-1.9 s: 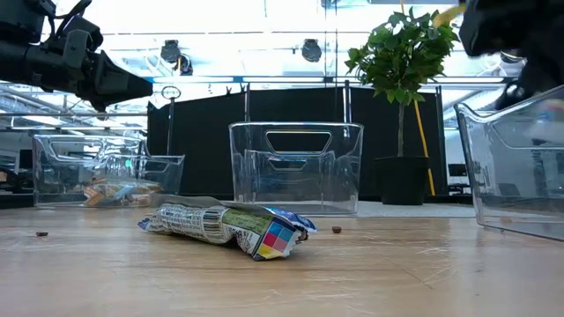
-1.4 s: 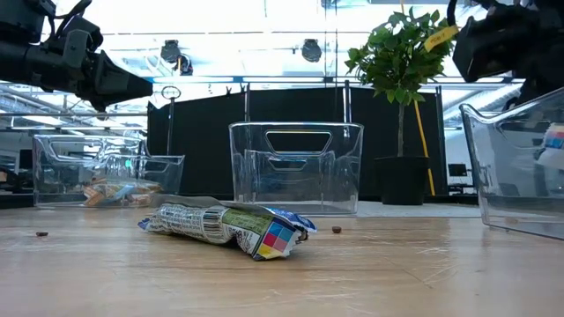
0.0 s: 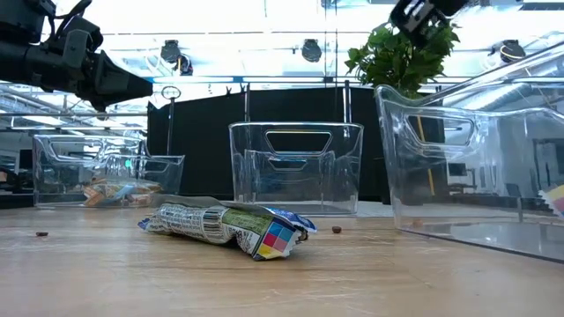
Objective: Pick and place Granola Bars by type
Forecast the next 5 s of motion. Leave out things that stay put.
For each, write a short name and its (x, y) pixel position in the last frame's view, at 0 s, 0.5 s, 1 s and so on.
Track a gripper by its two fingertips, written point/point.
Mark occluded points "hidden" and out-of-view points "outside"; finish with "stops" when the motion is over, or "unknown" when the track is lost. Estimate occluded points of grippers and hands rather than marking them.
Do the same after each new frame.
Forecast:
green and white granola bar: (555, 202) (555, 202) (555, 202) (545, 207) (534, 213) stops
robot's right gripper: outside outside (306, 30)/(297, 46) (335, 93)/(335, 93) (377, 118)/(377, 118) outside (228, 87)/(228, 87) (202, 152)/(200, 155) (195, 141)/(193, 160) (241, 27)/(232, 49) (398, 9)/(395, 13)

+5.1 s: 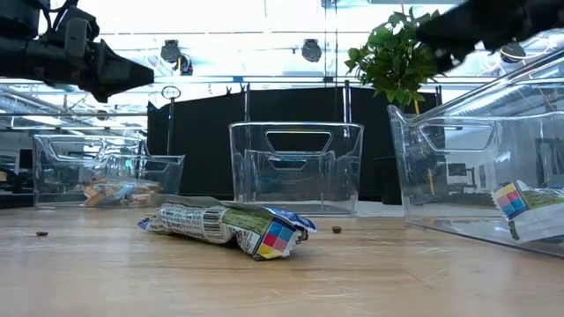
green and blue granola bar: (229, 227) (229, 227) (229, 227) (229, 227) (229, 227) (229, 227) (229, 227) (225, 226) (219, 216) (219, 213) (245, 123)
robot's left gripper: (154, 79)/(153, 74) (154, 80)/(153, 74) (152, 73)/(148, 63) (154, 96)/(148, 86) (170, 110)/(157, 109) (192, 139)/(165, 145) (195, 176)/(165, 184) (184, 191)/(151, 199) (188, 200)/(157, 207) (182, 212)/(161, 217) (180, 169)/(178, 169)
robot's right gripper: (411, 27)/(409, 31) (408, 70)/(408, 71) (412, 76)/(412, 77) (428, 67)/(428, 67) stops

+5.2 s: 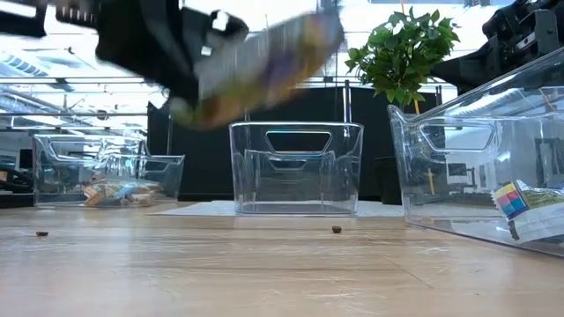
green and blue granola bar: (260, 69) hidden (305, 11) (310, 12) (312, 16) (313, 20) (312, 22) (313, 17) (318, 13) (330, 11) (349, 8)
robot's left gripper: (204, 101)/(202, 101) outside (293, 4)/(292, 4) (304, 18)/(303, 17) (304, 26)/(303, 26) (307, 34)/(306, 34) (307, 39)/(306, 38) (307, 34)/(306, 33) (310, 24)/(310, 24) (325, 17)/(324, 16) (322, 20)/(317, 15)
robot's right gripper: (430, 67)/(429, 68) (430, 66)/(429, 66) (433, 28)/(432, 29) (373, 9)/(373, 10) outside outside outside outside outside outside outside

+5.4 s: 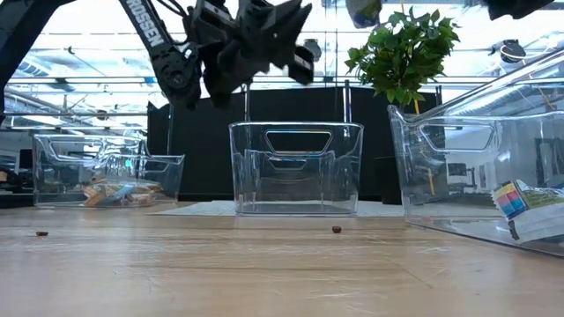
green and blue granola bar: (364, 5) (434, 12) (536, 37) (527, 104) (524, 148) (521, 173) (511, 197) stops
robot's left gripper: (305, 6)/(297, 1) (236, 22)/(235, 21) (192, 30)/(192, 30) (185, 31)/(184, 30) (184, 32)/(183, 32) (183, 31)/(182, 30) (179, 34)/(177, 33) (162, 70)/(160, 69) (141, 50)/(140, 49) (137, 50)/(135, 49) (126, 62)/(124, 60)
robot's right gripper: outside outside outside (506, 84)/(506, 84) (502, 128)/(501, 129) (500, 77)/(481, 98) outside (476, 6)/(457, 22) (474, 19)/(462, 30) (462, 38)/(450, 47) (437, 76)/(430, 82)

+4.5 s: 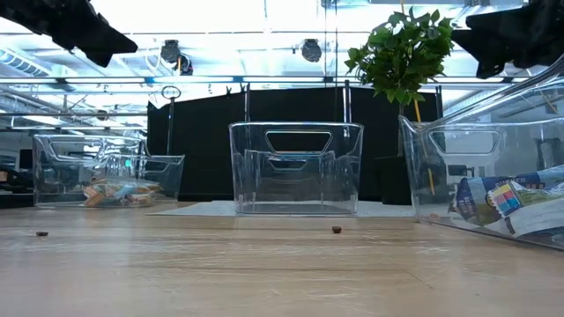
light blue granola bar: hidden hidden hidden hidden hidden hidden hidden (5, 189) (109, 60) (176, 89) (244, 66)
robot's left gripper: (137, 50)/(135, 49) (126, 62)/(124, 60) outside outside outside outside outside outside (142, 56)/(142, 56) (194, 71)/(194, 71) (250, 46)/(250, 46)
robot's right gripper: (462, 38)/(450, 47) (437, 76)/(430, 82) stops

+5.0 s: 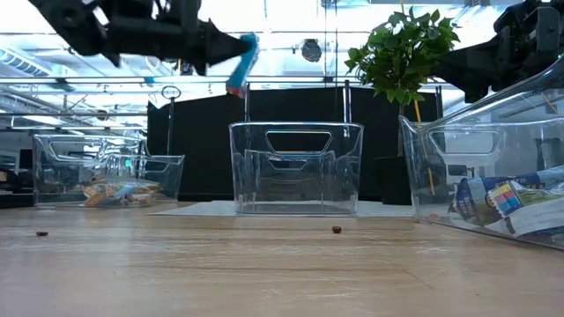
light blue granola bar: (244, 66) (279, 115) (290, 170) (294, 195) stops
green and red granola bar: hidden hidden hidden hidden hidden hidden hidden hidden (63, 117) (248, 39) (260, 100)
robot's left gripper: (250, 46)/(250, 46) (294, 104)/(294, 104) (294, 146)/(295, 145) (261, 97)/(260, 86) (40, 79)/(17, 49) outside outside outside (96, 110)/(96, 110) (251, 19)/(251, 19) (268, 89)/(268, 89)

